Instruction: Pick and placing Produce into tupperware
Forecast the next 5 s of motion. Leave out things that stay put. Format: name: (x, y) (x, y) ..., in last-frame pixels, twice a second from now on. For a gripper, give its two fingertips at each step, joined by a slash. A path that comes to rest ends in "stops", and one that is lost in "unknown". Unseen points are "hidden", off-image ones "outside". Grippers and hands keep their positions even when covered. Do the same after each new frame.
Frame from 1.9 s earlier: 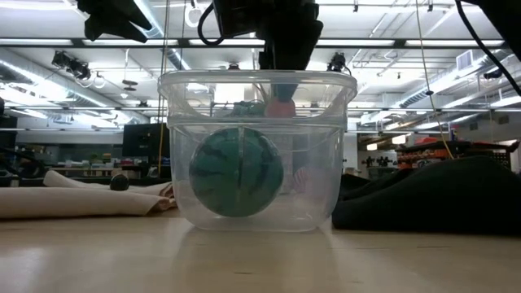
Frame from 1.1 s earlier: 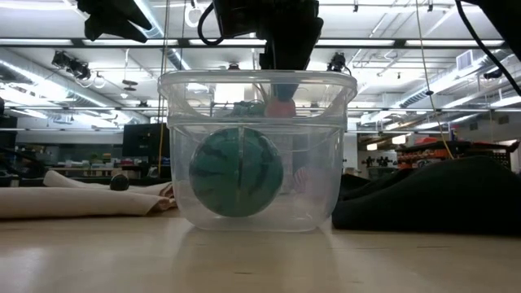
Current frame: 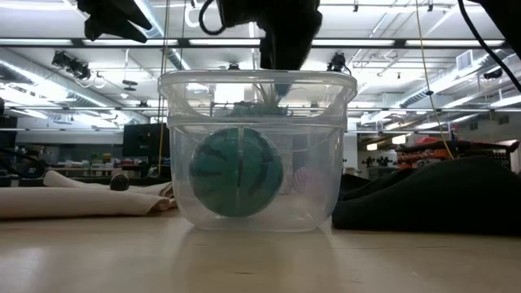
robot's left gripper: (147, 41)/(152, 29) (147, 41)/(152, 29) (153, 42)/(158, 29) (174, 81)/(174, 69) (155, 111)/(151, 102) (157, 127)/(148, 122) (137, 159)/(125, 155) (137, 166)/(122, 161) (124, 177)/(108, 174) (133, 178)/(119, 174) (131, 179)/(117, 175)
robot's right gripper: (282, 90)/(281, 93) (232, 13)/(232, 13) outside (343, 3)/(343, 3) (348, 14)/(348, 14) (351, 20)/(351, 20) stops

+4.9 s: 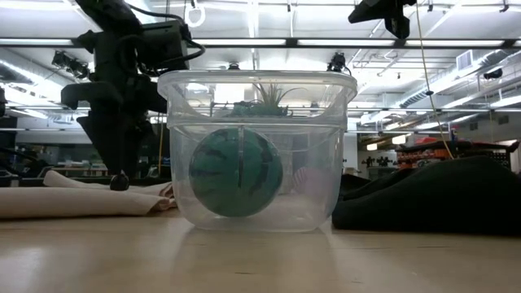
robot's left gripper: (131, 178)/(116, 174) (133, 179)/(121, 175) (132, 179)/(120, 175) (130, 180)/(114, 176) (120, 194)/(107, 191) (126, 189)/(115, 186) stops

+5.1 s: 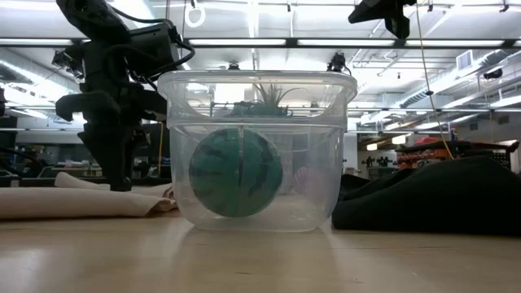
small dark round fruit: (121, 185) (169, 122) (237, 37) (271, 43) (285, 59) (288, 86) (284, 161) hidden (271, 193) (272, 194) hidden
robot's left gripper: (125, 188)/(119, 187) (172, 135)/(169, 129) (240, 45)/(238, 32) (261, 51)/(258, 38) (276, 75)/(274, 63) (280, 94)/(281, 81) (286, 116)/(287, 107) (285, 119)/(287, 109) (340, 35)/(348, 19) outside (219, 16)/(220, 5)
robot's right gripper: (350, 21)/(350, 22) (350, 21)/(350, 22) (350, 21)/(350, 22) (356, 24)/(356, 25) (364, 29)/(364, 29) stops

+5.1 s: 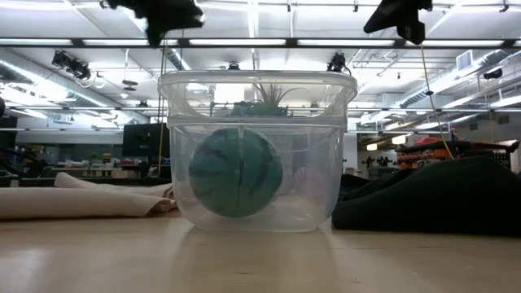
robot's left gripper: (204, 23)/(205, 13) (132, 82)/(127, 75) (134, 82)/(129, 76) (136, 84)/(132, 79) (137, 85)/(134, 80) (137, 85)/(134, 80) (136, 91)/(133, 86) stops
robot's right gripper: (365, 31)/(365, 32) (346, 54)/(346, 55) (307, 68)/(308, 69) (342, 82)/(343, 86) (333, 104)/(331, 111) (335, 143)/(325, 143) (335, 160)/(321, 157) (330, 172)/(317, 168) (323, 183)/(313, 178) stops

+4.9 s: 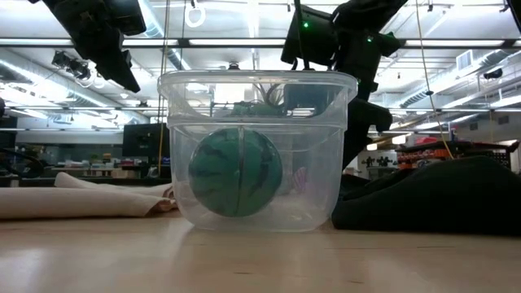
red cherry with stem: hidden hidden hidden hidden hidden hidden hidden hidden hidden (274, 54) (288, 60)
robot's right gripper: (322, 184)/(315, 181) (324, 191)/(317, 187) (323, 191)/(316, 188) (323, 191)/(317, 188) (326, 202)/(319, 198) (325, 200)/(320, 197) (319, 194)/(315, 192) (303, 166)/(300, 165) (269, 97)/(266, 101) (280, 67)/(269, 74) (290, 77)/(275, 80)

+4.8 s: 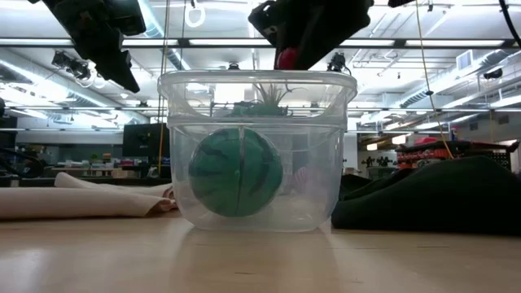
red cherry with stem: (288, 60) hidden hidden (218, 203) stops
robot's right gripper: (297, 71)/(280, 76) (291, 78)/(274, 81) (300, 98)/(289, 99) (340, 78)/(339, 79) (407, 100)/(411, 104) (361, 128)/(367, 134) (345, 143)/(353, 145) (344, 149)/(349, 151) (324, 158)/(335, 161) (315, 178)/(335, 179) (302, 169)/(326, 174)

